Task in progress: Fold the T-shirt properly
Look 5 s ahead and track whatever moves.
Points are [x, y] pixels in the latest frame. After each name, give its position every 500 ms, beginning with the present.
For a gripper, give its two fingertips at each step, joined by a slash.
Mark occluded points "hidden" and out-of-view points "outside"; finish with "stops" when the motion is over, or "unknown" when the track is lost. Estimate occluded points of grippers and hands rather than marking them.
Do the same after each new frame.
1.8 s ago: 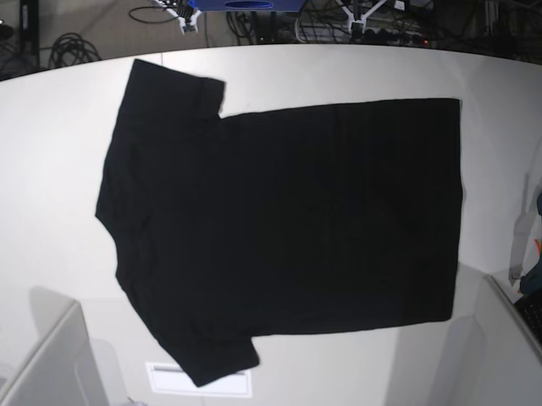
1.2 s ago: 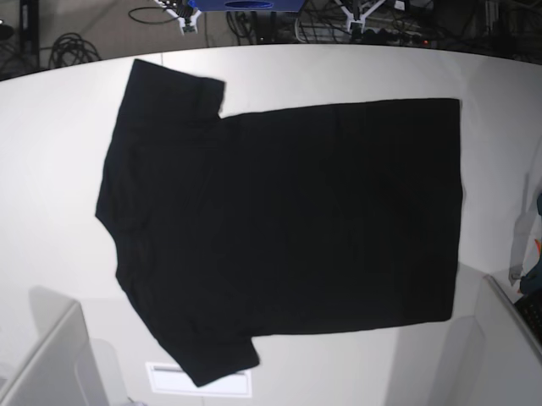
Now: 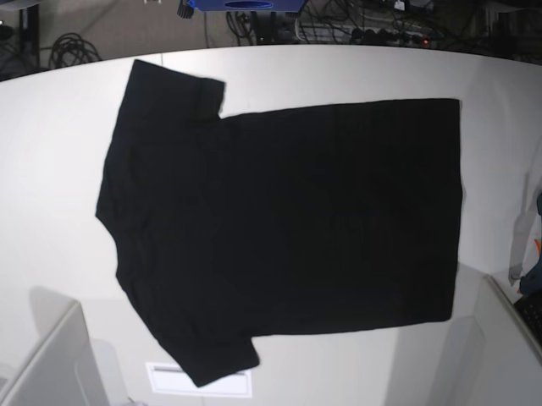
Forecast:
black T-shirt: [276, 220] [276, 220] [276, 220] [276, 220] [276, 220] [276, 220] [276, 220] [276, 220] [276, 220] [279, 219] [288, 218]
robot's left gripper: outside outside [483, 22]/[482, 22] [483, 27]/[479, 27] [475, 59]/[459, 64] [499, 76]/[485, 82] [493, 80]/[480, 87] [469, 103]/[456, 110] [453, 115]/[443, 121] [453, 97]/[452, 97] [463, 98]/[462, 99]
robot's right gripper: outside [103, 20]/[103, 20] [107, 106]/[107, 106] [122, 126]/[106, 115] [127, 122]/[111, 112] [142, 120]/[125, 112] [138, 110]/[138, 110] [140, 110]/[139, 110] [141, 112]/[140, 112] [137, 106]/[137, 105] [125, 118]/[125, 118]

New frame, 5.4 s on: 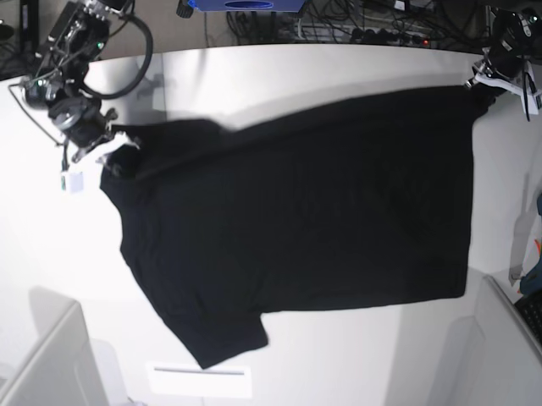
black T-shirt: [295, 217] [293, 227] [291, 237] [291, 238] [291, 239] [291, 240] [291, 240] [291, 239] [291, 237] [291, 237] [290, 227]
robot's left gripper: [479, 107]/[479, 107] [483, 143]/[482, 144] [478, 174]/[478, 175] [466, 192]/[465, 192] [465, 196]/[465, 196] [467, 203]/[466, 204] [471, 206]/[470, 207] [480, 199]/[465, 216] [475, 143]/[458, 163] [468, 157]/[459, 170] [463, 157]/[462, 158]
robot's right gripper: [126, 179]/[125, 178] [139, 207]/[139, 206] [149, 234]/[149, 234] [152, 248]/[152, 247] [153, 254]/[153, 254] [156, 249]/[156, 248] [158, 252]/[158, 252] [150, 258]/[138, 250] [145, 199]/[127, 188] [120, 175]/[110, 157] [125, 196]/[117, 178]

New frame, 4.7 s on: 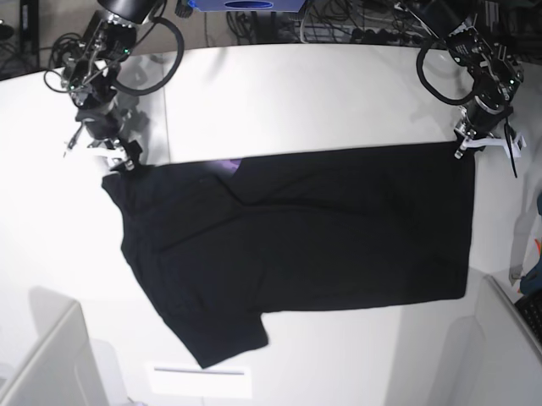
black T-shirt: [291, 237] [290, 220] [288, 203] [290, 185] [291, 167] [294, 151] [296, 145] stops
robot's left gripper: [463, 158]/[462, 159] [464, 157]/[463, 158] [471, 127]/[470, 128] [475, 99]/[474, 99] [476, 91]/[475, 91] [479, 79]/[478, 79] [502, 64]/[483, 78] [540, 101]/[522, 115] [525, 126]/[525, 126] [525, 122]/[525, 122] [526, 114]/[526, 114]
robot's right gripper: [124, 181]/[114, 163] [120, 190]/[116, 182] [109, 140]/[109, 140] [108, 95]/[107, 94] [109, 87]/[109, 87] [109, 87]/[109, 86] [108, 92]/[96, 77] [106, 171]/[89, 159] [152, 256]/[136, 244] [178, 263]/[157, 256] [176, 255]/[175, 255]

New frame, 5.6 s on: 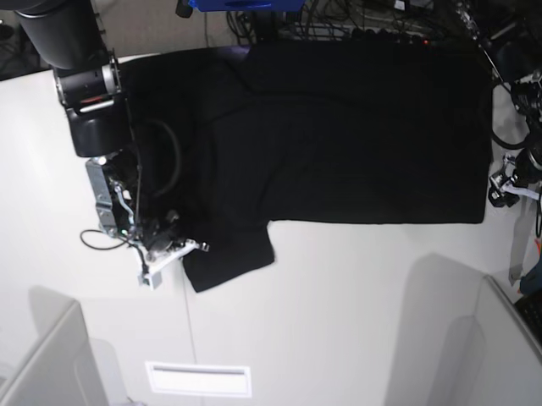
black T-shirt: [296, 145] [296, 145] [296, 145] [296, 145] [296, 145] [295, 143] [293, 133] [296, 114] [300, 105] [301, 103] [302, 101]
robot's left gripper: [513, 192]/[493, 206] [497, 219]/[474, 229] [490, 221]/[467, 231] [480, 222]/[475, 225] [478, 223]/[477, 223] [472, 212]/[471, 212] [492, 187]/[491, 187] [495, 159]/[494, 159] [493, 142]/[492, 142] [496, 130]/[494, 130] [499, 124]/[498, 123]
robot's right gripper: [184, 255]/[184, 255] [185, 255]/[184, 255] [185, 255]/[184, 255] [185, 255]/[185, 255] [187, 264]/[187, 264] [169, 265]/[168, 264] [158, 235]/[158, 235] [130, 202]/[129, 202] [129, 146]/[128, 146] [134, 123]/[134, 123] [130, 117]/[129, 117]

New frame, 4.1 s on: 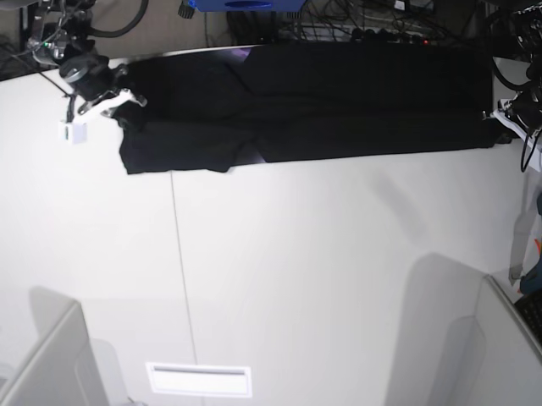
black T-shirt: [301, 104] [301, 102] [302, 101] [301, 116] [299, 135] [297, 150] [289, 154] [286, 156] [286, 156] [281, 156] [272, 156]
robot's left gripper: [495, 141]/[494, 141] [497, 129]/[495, 129] [499, 123]/[498, 123] [514, 122]/[491, 123] [463, 102]/[463, 102] [450, 156]/[450, 156] [482, 180]/[482, 180] [502, 146]/[482, 160] [467, 162]/[453, 172] [480, 161]/[478, 162] [412, 167]/[409, 167]
robot's right gripper: [133, 135]/[132, 135] [131, 124]/[130, 124] [130, 112]/[130, 112] [145, 118]/[131, 115] [153, 121]/[153, 121] [138, 166]/[138, 166] [126, 187]/[126, 187] [148, 178]/[148, 178] [154, 174]/[154, 174] [155, 176]/[154, 176] [154, 180]/[154, 180]

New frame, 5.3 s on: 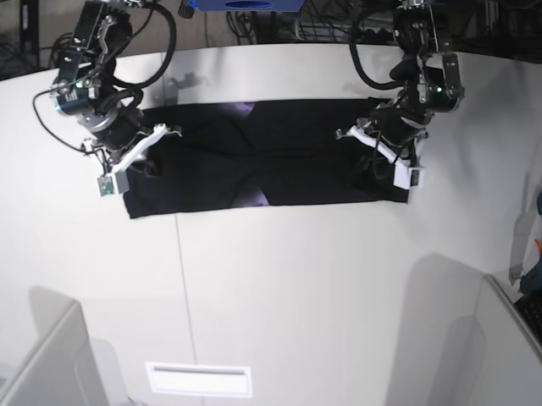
black T-shirt: [267, 156] [263, 156] [262, 156] [262, 156] [262, 156] [262, 156] [262, 156] [262, 156] [262, 156] [262, 156] [254, 154]
robot's left gripper: [355, 168]/[352, 168] [327, 171]/[324, 172] [323, 175]/[320, 176] [322, 178]/[319, 178] [321, 179]/[318, 179] [277, 177]/[258, 173] [448, 161]/[448, 161] [476, 134]/[475, 134] [459, 129]/[459, 129] [415, 146]/[415, 146] [388, 151]/[388, 151]
robot's right gripper: [154, 180]/[154, 180] [153, 180]/[152, 180] [153, 180]/[153, 180] [153, 180]/[153, 180] [153, 180]/[153, 180] [153, 181]/[153, 181] [132, 194]/[104, 187] [130, 183]/[108, 172] [153, 183]/[131, 175] [155, 177]/[134, 169] [151, 171]/[148, 170]

